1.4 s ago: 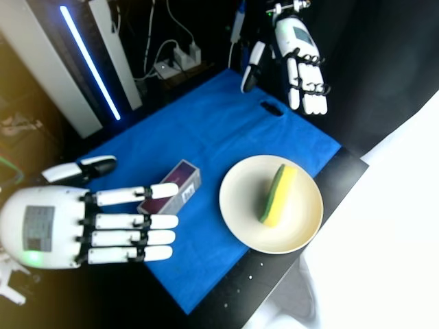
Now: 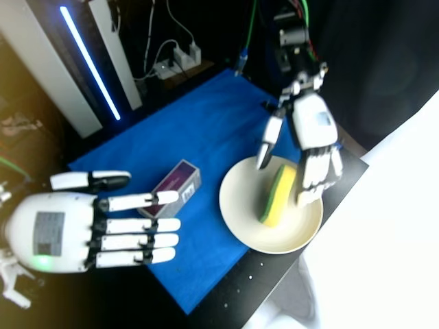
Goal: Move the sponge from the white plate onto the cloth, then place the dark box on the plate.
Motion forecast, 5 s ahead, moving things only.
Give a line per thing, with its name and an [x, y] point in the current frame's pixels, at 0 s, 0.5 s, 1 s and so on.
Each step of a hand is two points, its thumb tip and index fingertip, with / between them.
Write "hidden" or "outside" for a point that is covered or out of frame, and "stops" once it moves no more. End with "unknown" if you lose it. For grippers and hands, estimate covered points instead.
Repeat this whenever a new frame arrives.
yellow and green sponge: [279, 195] [274, 191] [272, 176] [255, 110] [223, 97] [230, 103] [235, 108] stops
dark purple box: [169, 192] [169, 192] [169, 192] [169, 192] [169, 192] [169, 192] [169, 192] [169, 192] [168, 190] [162, 190] [190, 158]
left robot hand: [130, 178]/[178, 196] [132, 177]/[180, 195] [132, 176]/[180, 195] [136, 171]/[182, 188] [134, 171]/[180, 192] [133, 166]/[182, 186] [130, 160]/[182, 180] [141, 158]/[199, 168] [149, 179]/[199, 183] [144, 185]/[191, 188] [168, 149]/[218, 134]
right robot hand: [259, 168]/[300, 204] [265, 172]/[288, 199] [271, 162]/[287, 184] [259, 86]/[271, 113] [229, 74]/[235, 102] [220, 81]/[240, 113] [214, 84]/[248, 114] [216, 78]/[260, 93] [217, 80]/[261, 94] [215, 81]/[259, 99] [218, 82]/[262, 95]

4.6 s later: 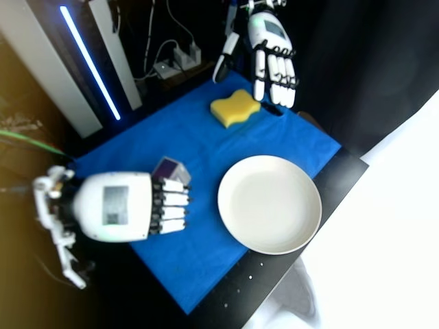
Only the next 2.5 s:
dark purple box: [161, 191] [207, 156] [281, 154] [269, 185] [272, 187] [275, 188]
left robot hand: [143, 185]/[189, 188] [185, 149]/[235, 133] [260, 149]/[310, 130] [250, 175]/[299, 170] [247, 167]/[307, 172] [243, 159]/[316, 174]
right robot hand: [215, 82]/[259, 99] [219, 82]/[263, 95] [220, 83]/[267, 96] [214, 87]/[260, 101] [212, 86]/[258, 101] [210, 86]/[256, 100]

